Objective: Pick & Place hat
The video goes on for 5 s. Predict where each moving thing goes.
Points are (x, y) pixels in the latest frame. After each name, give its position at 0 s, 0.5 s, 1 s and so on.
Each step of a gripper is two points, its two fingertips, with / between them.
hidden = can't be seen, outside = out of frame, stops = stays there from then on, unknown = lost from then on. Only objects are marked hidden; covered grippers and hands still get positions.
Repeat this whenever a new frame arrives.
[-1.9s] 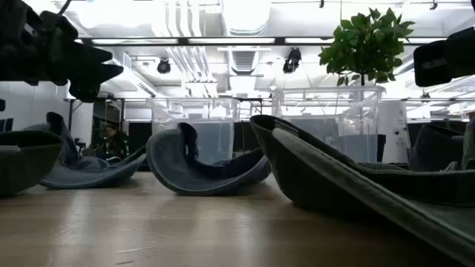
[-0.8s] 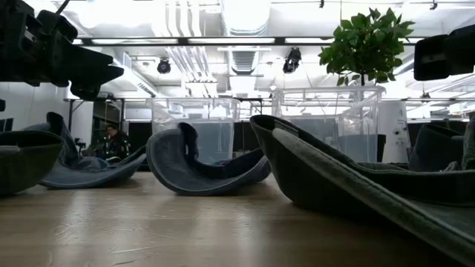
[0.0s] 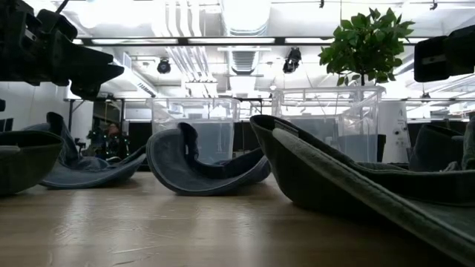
robot's right gripper: (468, 36)/(449, 42) (468, 36)/(449, 42) (468, 36)/(449, 42) (468, 35)/(450, 43) (468, 35)/(449, 42) (448, 44)/(434, 49) (448, 57)/(437, 61) stops

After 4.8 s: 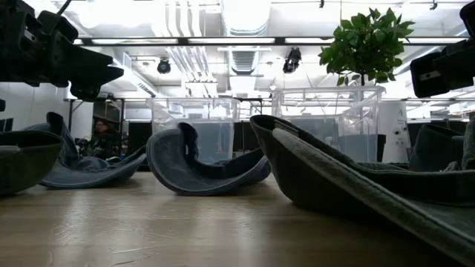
robot's right gripper: (448, 58)/(438, 62) (448, 58)/(438, 62) (447, 53)/(437, 57) (448, 58)/(438, 62) outside outside outside outside outside outside outside

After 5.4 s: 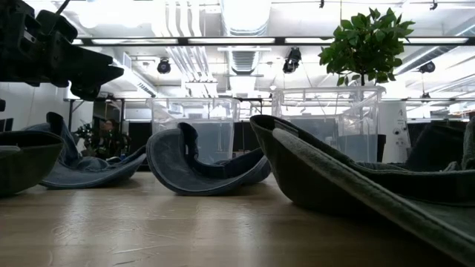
dark blue denim visor hat: (447, 151) (423, 64) (393, 4) hidden hidden (334, 48) (329, 76) (325, 100) (327, 116) (332, 139) (332, 139)
robot's left gripper: (119, 80)/(110, 72) (119, 78)/(110, 70) (119, 78)/(110, 70) (119, 78)/(110, 70) (119, 78)/(110, 70) (119, 78)/(110, 70) (119, 78)/(110, 70) (119, 78)/(110, 70) (119, 78)/(110, 70) (119, 78)/(110, 70) (111, 49)/(96, 39)
robot's right gripper: outside outside outside outside outside (350, 39)/(351, 39) (352, 71)/(352, 72) (348, 84)/(348, 84) (346, 88)/(350, 89) (338, 71)/(348, 74) (353, 41)/(358, 45)

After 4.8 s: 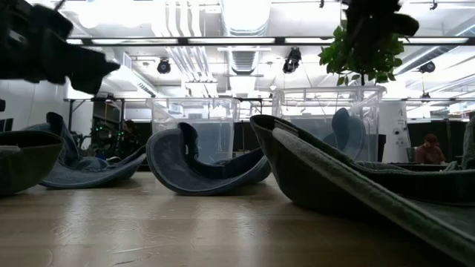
robot's left gripper: (115, 69)/(103, 61) (111, 56)/(96, 45) (97, 57)/(89, 39) (1, 87)/(21, 79) (34, 96)/(50, 90) (39, 97)/(55, 91) (44, 98)/(60, 92) (38, 100)/(57, 94) (32, 122)/(55, 122) (51, 135)/(74, 134) (40, 146)/(60, 146)
robot's right gripper: (345, 54)/(352, 57) (364, 27)/(368, 32) (374, 25)/(378, 31) (380, 19)/(382, 25) (395, 22)/(396, 28) (392, 5)/(389, 13) (394, 10)/(391, 17) (384, 51)/(383, 56) stops

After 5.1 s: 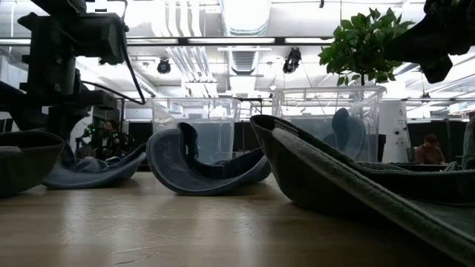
blue denim visor hat: (82, 158) (72, 157) (78, 85) (136, 42) (200, 12) (235, 12) (267, 16) (283, 13) (285, 10) stops
olive green visor hat: (18, 162) (7, 157) stops
robot's left gripper: (43, 146)/(58, 146) (61, 134)/(61, 134) (68, 68)/(68, 68) (120, 33)/(121, 33) outside (210, 1)/(210, 1) (232, 3)/(232, 3) outside outside outside outside
robot's right gripper: (383, 50)/(382, 55) (383, 50)/(382, 55) (383, 50)/(382, 55) (383, 50)/(382, 55) (382, 40)/(381, 46) outside outside outside outside outside outside

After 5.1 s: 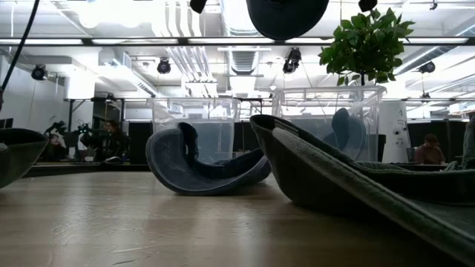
blue denim visor hat: (287, 8) (290, 9) (292, 10) (294, 11) hidden hidden (317, 33) (315, 77) (318, 95) (322, 106) (323, 116)
robot's left gripper: outside outside outside outside (177, 10)/(186, 7) (157, 38)/(165, 35) (145, 36)/(153, 32) (143, 43)/(151, 40) stops
robot's right gripper: outside outside outside outside outside outside (339, 39)/(340, 39) (327, 75)/(327, 75) (334, 85)/(335, 85) (334, 85)/(342, 91) (341, 76)/(348, 82)

